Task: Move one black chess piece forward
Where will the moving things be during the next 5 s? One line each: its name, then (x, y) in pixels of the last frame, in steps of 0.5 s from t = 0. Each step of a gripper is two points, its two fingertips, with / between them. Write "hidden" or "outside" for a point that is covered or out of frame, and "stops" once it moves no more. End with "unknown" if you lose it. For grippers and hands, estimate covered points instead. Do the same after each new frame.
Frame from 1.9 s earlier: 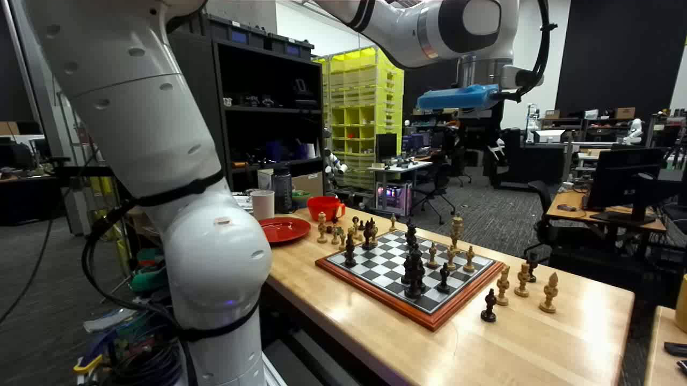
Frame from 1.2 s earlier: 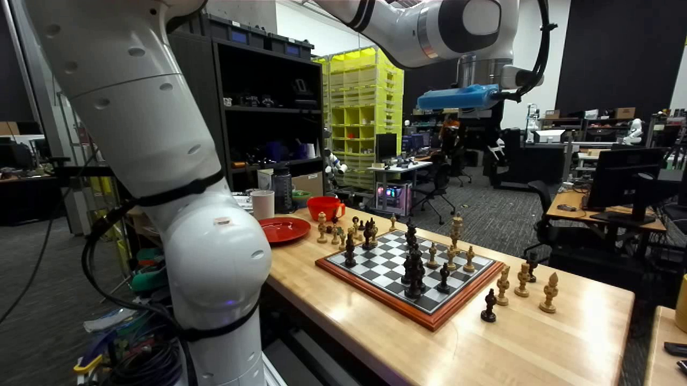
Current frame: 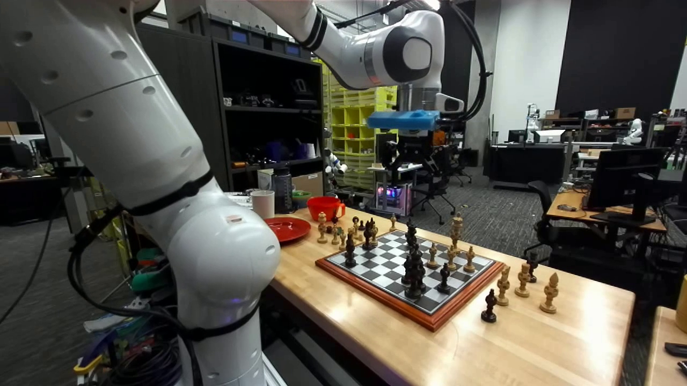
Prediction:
gripper: (431, 194)/(397, 188) (417, 207)/(383, 201) (412, 211)/(379, 205) (405, 224)/(374, 218) (409, 239)/(379, 232) (415, 243)/(386, 235) (416, 243)/(386, 236) (418, 247)/(388, 239) (420, 248)/(391, 240) (419, 255)/(398, 248) (413, 255)/(406, 252)

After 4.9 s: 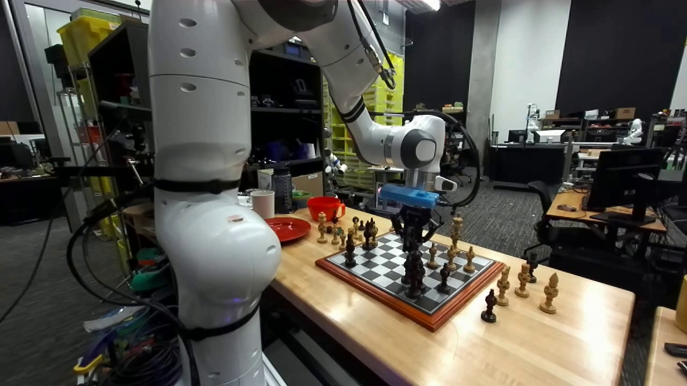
black chess pawn: (409, 254) (403, 246) (390, 242) (369, 240) (362, 240) (361, 241) (364, 243) (365, 245) (362, 247) stops
gripper: (413, 255)/(406, 252) (411, 249)/(403, 246) (392, 241)/(383, 239) (373, 242)/(365, 240) (365, 241)/(357, 239) (364, 239)/(356, 238) (369, 240)/(361, 239) (368, 246)/(360, 245) (367, 247)/(359, 246) stops

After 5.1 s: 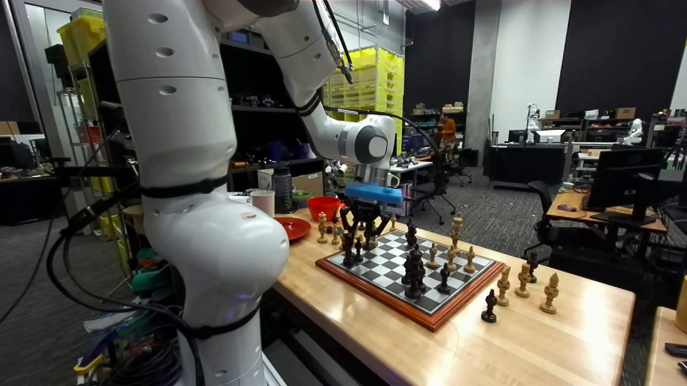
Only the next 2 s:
gripper: (366, 248)/(353, 246) (370, 246)/(350, 242) (380, 233)/(361, 229) (394, 216)/(369, 211) (421, 204)/(387, 195)

